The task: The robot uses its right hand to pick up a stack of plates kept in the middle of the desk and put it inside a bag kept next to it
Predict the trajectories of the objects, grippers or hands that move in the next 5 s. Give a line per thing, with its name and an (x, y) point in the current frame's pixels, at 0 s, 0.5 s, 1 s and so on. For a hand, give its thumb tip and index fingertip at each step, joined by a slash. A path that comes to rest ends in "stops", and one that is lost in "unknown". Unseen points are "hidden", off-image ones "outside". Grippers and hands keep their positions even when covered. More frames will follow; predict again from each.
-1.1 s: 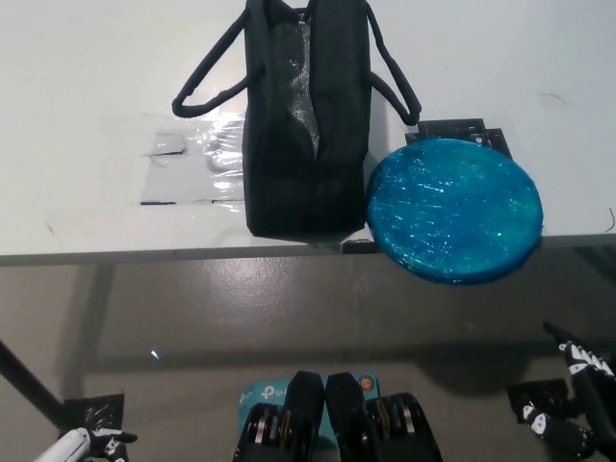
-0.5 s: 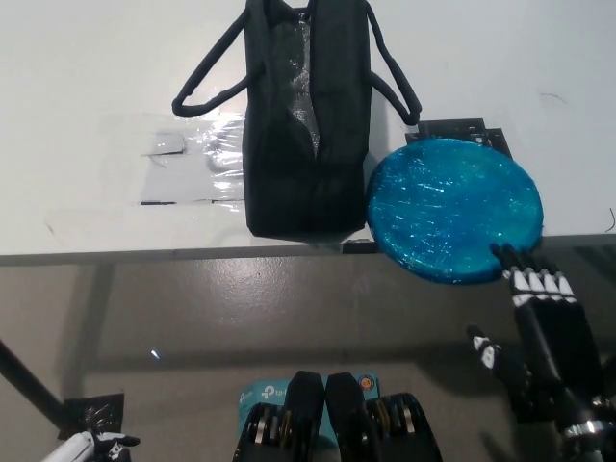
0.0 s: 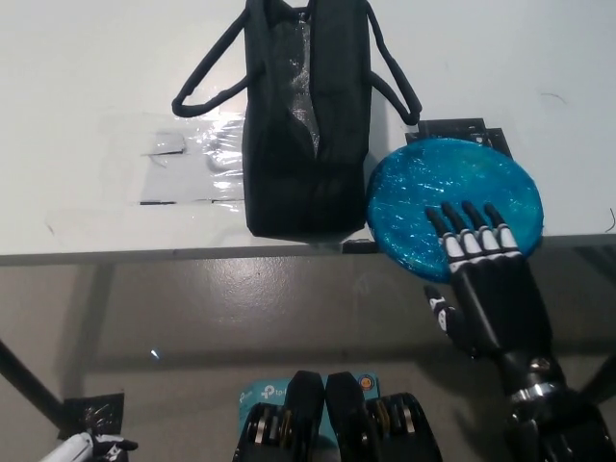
blue wrapped stack of plates: (455, 211) (457, 210) (461, 198) (453, 180) (473, 163) (516, 126) (558, 77) hidden (318, 0) (344, 21) (335, 42)
right robot hand: (428, 289)/(430, 211) (445, 278)/(433, 229) (459, 258)/(449, 221) (457, 233)/(457, 192) (481, 202)/(496, 164) (537, 151)/(556, 118) (597, 89)/(614, 58) outside outside (393, 0)/(443, 0) (385, 0)/(423, 0)

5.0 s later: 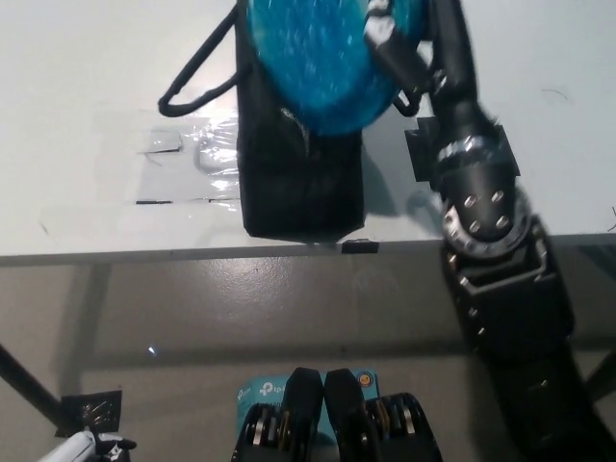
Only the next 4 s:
blue wrapped stack of plates: (335, 42) (345, 67) (319, 55) (300, 56) (325, 74) (317, 77) (314, 78) (310, 77) (306, 77)
right robot hand: (385, 0)/(423, 0) (387, 35)/(417, 13) (335, 10)/(364, 0) (307, 8)/(340, 1) (332, 40)/(367, 2) (305, 55)/(381, 0) (359, 30)/(430, 5) (525, 125)/(595, 29) (527, 344)/(550, 292)
left robot hand: (136, 445)/(125, 460) (137, 446)/(126, 460) (141, 450)/(128, 460) (149, 450)/(136, 460) (150, 454)/(136, 460) stops

